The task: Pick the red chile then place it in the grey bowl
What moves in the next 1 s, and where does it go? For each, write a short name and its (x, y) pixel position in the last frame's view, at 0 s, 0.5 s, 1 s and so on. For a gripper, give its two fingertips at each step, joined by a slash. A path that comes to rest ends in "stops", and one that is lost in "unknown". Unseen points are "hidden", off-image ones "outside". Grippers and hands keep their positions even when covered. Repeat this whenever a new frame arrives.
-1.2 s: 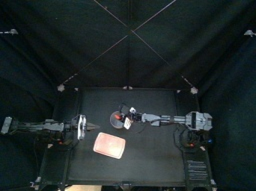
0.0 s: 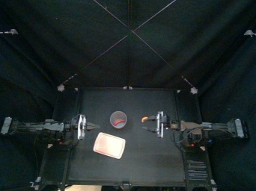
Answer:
right gripper: (142, 120)/(142, 127) (155, 123)/(155, 129) (157, 124)/(157, 130)

